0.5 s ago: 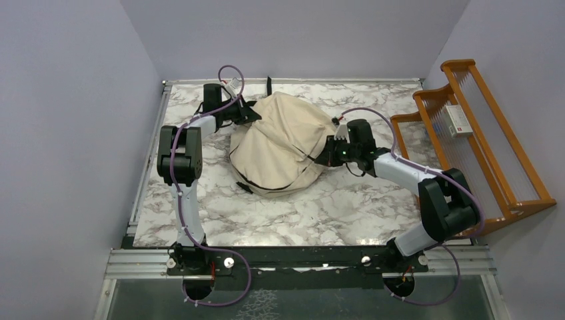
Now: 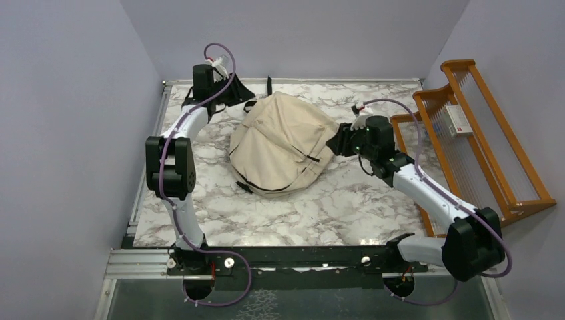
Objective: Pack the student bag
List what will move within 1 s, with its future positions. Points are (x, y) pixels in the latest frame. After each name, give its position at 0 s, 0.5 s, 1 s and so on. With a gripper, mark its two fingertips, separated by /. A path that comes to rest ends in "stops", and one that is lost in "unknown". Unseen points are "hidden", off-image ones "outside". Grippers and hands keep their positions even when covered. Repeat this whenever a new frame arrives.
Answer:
robot's left gripper: (248, 97)/(253, 95) (214, 89)/(237, 85) (199, 131)/(224, 127)
robot's right gripper: (328, 142)/(336, 140) (351, 123)/(376, 125) (347, 128)/(373, 124)

